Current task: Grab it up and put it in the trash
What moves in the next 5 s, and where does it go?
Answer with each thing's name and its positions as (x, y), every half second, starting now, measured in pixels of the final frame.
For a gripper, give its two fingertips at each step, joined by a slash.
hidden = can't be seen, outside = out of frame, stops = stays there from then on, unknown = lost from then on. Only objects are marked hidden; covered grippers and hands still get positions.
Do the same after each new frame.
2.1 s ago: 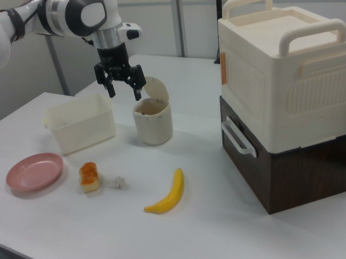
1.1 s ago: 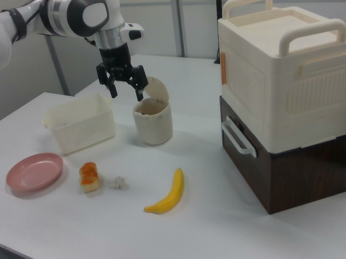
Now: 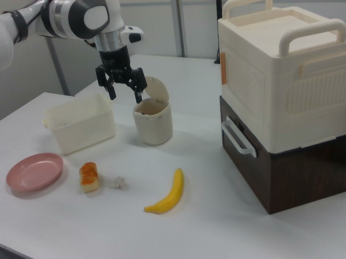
gripper: (140, 102)/(116, 99) (138, 109)/(114, 106) (132, 134)/(108, 130) (130, 156)/(107, 152) (130, 174)/(107, 169) (135, 181)/(112, 177) (128, 184)/(105, 181) (131, 185)/(108, 181) (129, 189)/(111, 186) (126, 188)/(116, 186) (126, 187)/(117, 185)

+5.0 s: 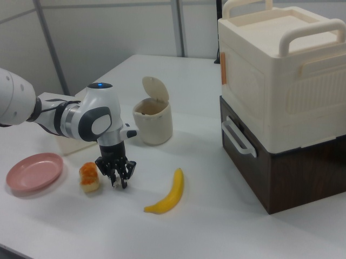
crumpled white paper: (118, 182) (126, 160) (133, 137) (142, 121) (146, 114) (146, 111) (146, 109) hidden hidden hidden hidden
gripper: (126, 187)/(117, 185) (129, 179)/(119, 178) (140, 145)/(131, 144) (151, 121)/(142, 120) (159, 109)/(151, 109) (157, 107)/(149, 107) (154, 110)/(146, 110) (159, 106)/(139, 106) (153, 99)/(132, 97) (148, 96)/(126, 93) (145, 101)/(122, 97)

